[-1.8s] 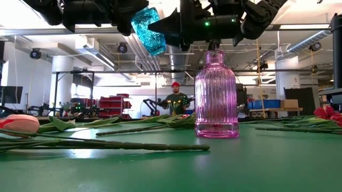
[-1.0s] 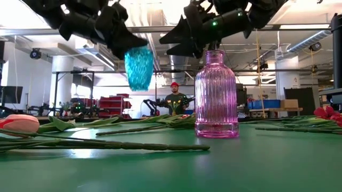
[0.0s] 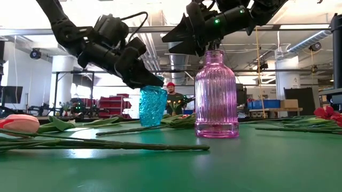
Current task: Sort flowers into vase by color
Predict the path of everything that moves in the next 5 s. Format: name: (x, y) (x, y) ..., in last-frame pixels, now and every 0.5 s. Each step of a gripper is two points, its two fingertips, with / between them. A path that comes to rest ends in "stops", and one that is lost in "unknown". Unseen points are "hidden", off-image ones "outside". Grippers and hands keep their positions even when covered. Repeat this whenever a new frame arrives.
dark tulip: (152, 120) (152, 120) (152, 120) (152, 120) (152, 120) (152, 120) (152, 120) (154, 118) (156, 108) (156, 97) (152, 53)
robot's left gripper: (161, 87)/(162, 84) (160, 88)/(161, 85) (152, 70)/(153, 64) (128, 67)/(133, 64) (134, 106)/(138, 106) (135, 120)/(139, 121) (135, 123)/(136, 123) (135, 119)/(135, 119) (137, 106)/(137, 106) (138, 95)/(138, 95) (141, 52)/(141, 52)
robot's right gripper: (163, 41)/(169, 52) (163, 42)/(170, 52) (164, 43)/(170, 53) (164, 43)/(170, 53) (164, 44)/(170, 54) (164, 44)/(171, 54) (165, 48)/(173, 57) (166, 49)/(173, 58) (167, 52)/(174, 61) (168, 55)/(175, 63) (160, 38)/(169, 49)

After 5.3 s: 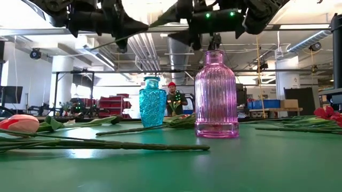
dark tulip: (155, 23) (154, 17) (157, 15) (155, 22) (153, 25) (155, 25) (157, 30) (154, 37) (145, 44) (137, 52) (133, 54)
robot's left gripper: (147, 28)/(147, 28) (150, 18)/(150, 18) (150, 19)/(150, 18) (132, 45)/(132, 38) (124, 46)/(125, 40) (124, 48)/(126, 43) (124, 49)/(126, 44) (124, 50)/(126, 44) (123, 52)/(125, 47) (110, 68)/(113, 64) (93, 78)/(97, 75)
robot's right gripper: (158, 20)/(167, 35) (153, 8)/(160, 22) (155, 16)/(155, 16) (152, 22)/(153, 23) (153, 12)/(153, 12) (155, 13)/(156, 13) (154, 24)/(155, 24) (149, 40)/(151, 43) (154, 49)/(160, 54) (170, 54)/(175, 59) (192, 60)/(196, 64)

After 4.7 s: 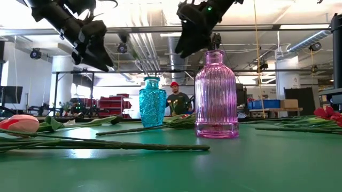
purple flower bunch: (313, 127) (313, 127) (313, 127) (313, 127) (313, 127) (313, 127) (313, 127) (313, 127) (310, 123) (297, 90) (281, 51)
robot's left gripper: (107, 70)/(111, 66) (83, 80)/(87, 76) (82, 67)/(85, 62) (85, 55)/(85, 46) (96, 22)/(90, 7) (96, 6)/outside outside outside outside outside outside
robot's right gripper: (178, 54)/(183, 58) (200, 63)/(204, 67) (240, 69)/(244, 73) (273, 70)/(275, 76) (305, 74)/(302, 84) outside outside outside outside outside outside

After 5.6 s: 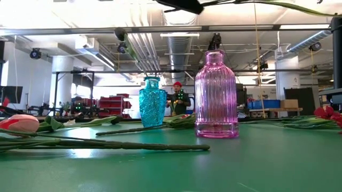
purple flower bunch: (262, 4) (262, 4) (305, 8) hidden hidden hidden hidden hidden hidden hidden (164, 24)
robot's left gripper: (199, 12)/(200, 11) (205, 17)/(205, 17) (196, 27)/(196, 27) outside outside outside outside outside outside (161, 5)/(161, 1) (141, 32)/(141, 21)
robot's right gripper: outside outside outside outside outside outside outside outside outside outside (164, 12)/(164, 12)

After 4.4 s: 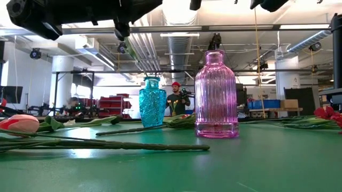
purple flower bunch: hidden (163, 22) (167, 30) (168, 31) (169, 32) (161, 33) (162, 34) (165, 33) (167, 33) stops
robot's left gripper: (161, 1)/outside (145, 30)/(146, 19) (135, 37)/(136, 27) (135, 41)/(137, 32) (134, 42)/(137, 33) (132, 45)/(135, 37) (120, 63)/(124, 55) (114, 70)/(117, 63) (89, 92)/(95, 85) (78, 99)/(84, 93) (78, 99)/(85, 93)
robot's right gripper: outside (163, 4)/(163, 5) (164, 28)/(164, 28) (159, 43)/(159, 43) (158, 47)/(160, 49) (160, 52)/(166, 57) (170, 55)/(177, 61) (182, 66)/(189, 72) (184, 70)/(191, 75) (204, 79)/(210, 84) (240, 83)/(246, 85)

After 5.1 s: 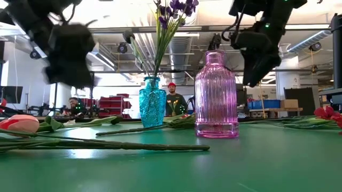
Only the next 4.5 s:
red flower bunch: (179, 124) (179, 124) (179, 124) (180, 124) (193, 122) (211, 108) (207, 79) (211, 37) hidden hidden
robot's left gripper: (90, 92)/(95, 85) (146, 85)/(148, 82) (153, 116)/(158, 117) (152, 130)/(157, 132) (154, 132)/(155, 132) (152, 115)/(152, 115) (144, 80)/(144, 80) (139, 53)/(139, 53) outside outside
robot's right gripper: (247, 84)/(253, 87) (240, 83)/(246, 86) (233, 80)/(239, 83) (230, 78)/(236, 82) (230, 78)/(236, 82) (230, 78)/(236, 82) (230, 77)/(234, 81) (231, 39)/(233, 46) (242, 8)/(239, 21) outside

